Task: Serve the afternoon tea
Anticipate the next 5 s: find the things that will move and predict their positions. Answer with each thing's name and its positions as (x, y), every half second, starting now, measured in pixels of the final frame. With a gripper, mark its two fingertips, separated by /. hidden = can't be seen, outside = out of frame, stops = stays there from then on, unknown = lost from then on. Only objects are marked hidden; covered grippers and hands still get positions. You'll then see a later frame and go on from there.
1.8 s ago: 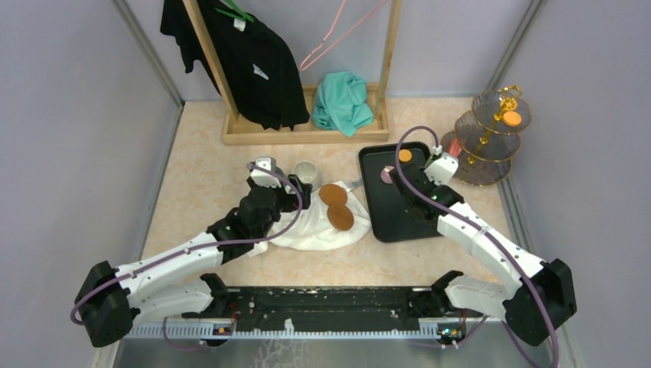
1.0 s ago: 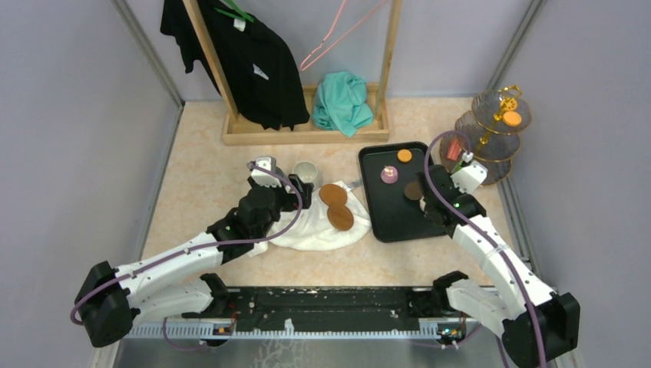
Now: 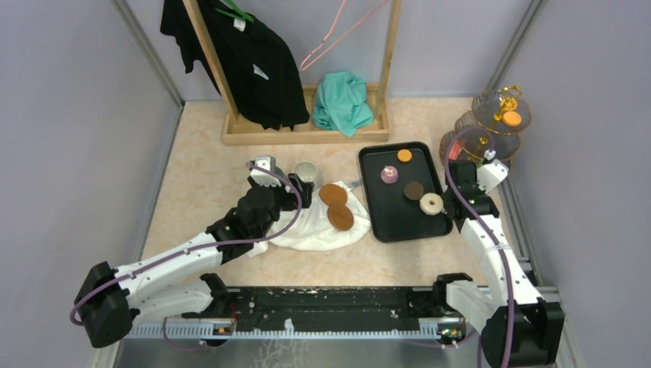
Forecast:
metal tongs: (465, 185) (472, 178) (473, 175) hidden hidden hidden (474, 174) (474, 174) hidden hidden (470, 181)
right gripper: (464, 172)/(476, 180) (472, 166)/(484, 174) (474, 163)/(486, 171) (475, 161)/(487, 169) (475, 159)/(487, 168) (475, 159)/(487, 167) (475, 159)/(487, 167) (476, 158)/(488, 166) (476, 157)/(489, 165) (473, 162)/(485, 171) (469, 169)/(482, 177)

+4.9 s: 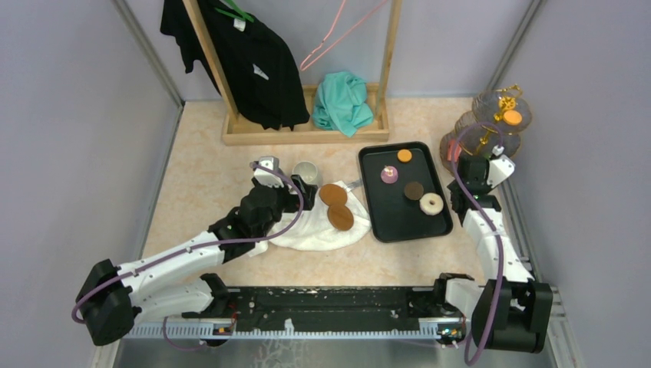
metal tongs: (471, 180) (467, 187) (460, 192) hidden hidden hidden hidden (415, 219) (412, 223) (411, 223) (410, 216)
right gripper: (470, 168)/(482, 176) (466, 175)/(478, 182) (458, 180)/(471, 187) (441, 189)/(453, 194) (421, 200)/(434, 204) (420, 212)/(433, 216) (418, 219)/(431, 224) (410, 220)/(423, 224) (407, 224)/(420, 228) (405, 224)/(418, 228) (404, 214)/(418, 219)

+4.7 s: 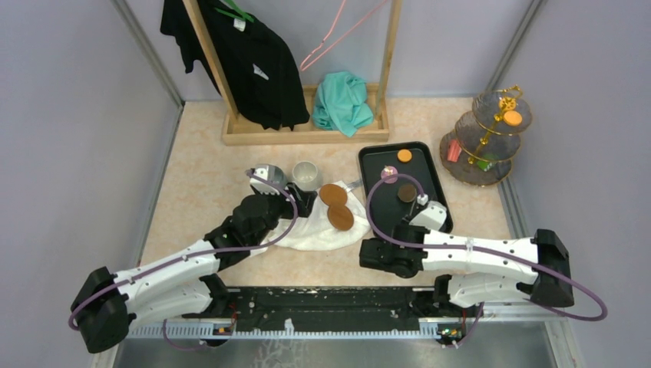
white ring donut: hidden hidden (432, 213) hidden hidden hidden (377, 193) (380, 189) stops
metal tongs: (410, 224) (411, 210) (412, 196) (422, 207) (421, 221) (403, 227) (383, 221) (382, 210) (388, 211) (391, 219) (392, 226)
left gripper: (295, 184)/(315, 194) (295, 189)/(317, 200) (296, 194)/(318, 205) (296, 196)/(319, 208) (296, 196)/(319, 208) (295, 195)/(319, 208) (294, 194)/(317, 206) (296, 191)/(317, 203) (299, 187)/(319, 199) stops
right gripper: (404, 224)/(417, 229) (405, 206)/(418, 211) (406, 189)/(420, 193) (416, 198)/(430, 202) (416, 211)/(429, 215) (398, 217)/(411, 221) (379, 212)/(392, 217) (377, 205)/(390, 207) (382, 206)/(395, 207) (385, 213)/(398, 213) (386, 220)/(399, 220)

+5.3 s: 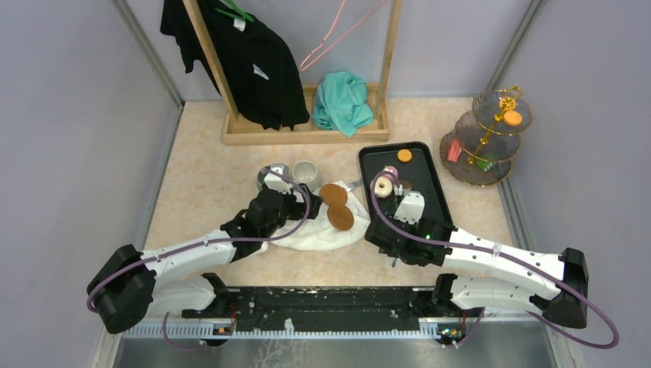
white ring donut: (382, 186) (382, 186) (381, 184) (382, 184) (382, 188) (383, 188) (397, 181) (420, 175) (441, 169) (443, 167) (453, 166)
metal tongs: (393, 230) (392, 230) (389, 222) (387, 218) (387, 219) (388, 218) (398, 214) (414, 208) (430, 200) (433, 198) (442, 193)
left gripper: (304, 186)/(322, 199) (307, 185)/(324, 198) (311, 182)/(327, 196) (312, 181)/(328, 195) (311, 178)/(328, 192) (310, 177)/(328, 190) (312, 178)/(329, 192) (315, 180)/(332, 195) stops
right gripper: (387, 224)/(400, 224) (386, 224)/(399, 224) (383, 216)/(396, 216) (382, 212)/(394, 212) (381, 213)/(393, 213) (383, 214)/(394, 214) (392, 212)/(403, 213) (408, 207)/(419, 210) (424, 199)/(435, 203) (429, 190)/(440, 195) (440, 182)/(451, 188)

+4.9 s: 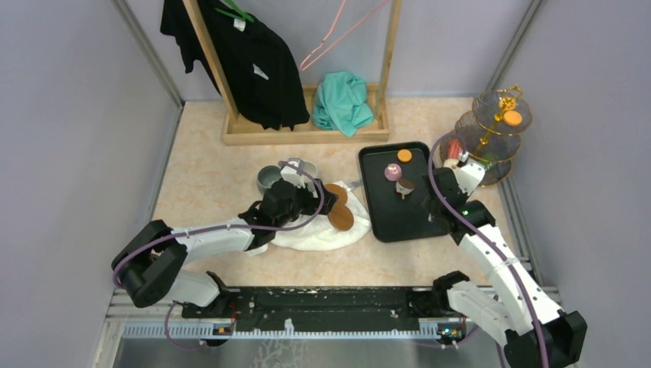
metal tongs: (440, 193) (452, 189) (458, 187) (455, 188) (452, 190) (449, 191) (446, 192) (443, 193) (440, 195) stops
right gripper: (438, 183)/(450, 188) (451, 178)/(462, 184) (458, 176)/(468, 182) (455, 177)/(465, 183) (452, 178)/(462, 184) (449, 179)/(459, 185) (446, 180)/(456, 187) (443, 181)/(453, 188) (440, 182)/(450, 189) stops

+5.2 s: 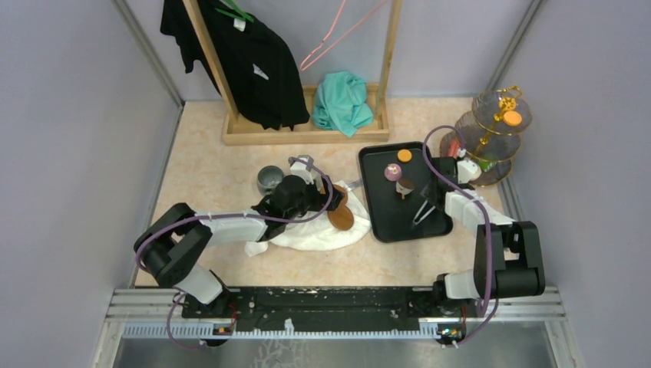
metal tongs: (437, 196) (439, 195) (441, 194) (443, 195) (445, 197) (442, 199) (430, 203) (420, 206) (415, 209) stops
right gripper: (437, 182)/(448, 189) (439, 182)/(449, 189) (441, 182)/(451, 189) (442, 183)/(453, 190) (443, 186)/(455, 191) (438, 190)/(451, 194) (425, 199)/(438, 201) (416, 209)/(429, 207) (410, 212)/(424, 208) (409, 208)/(422, 205) (407, 205)/(420, 203)

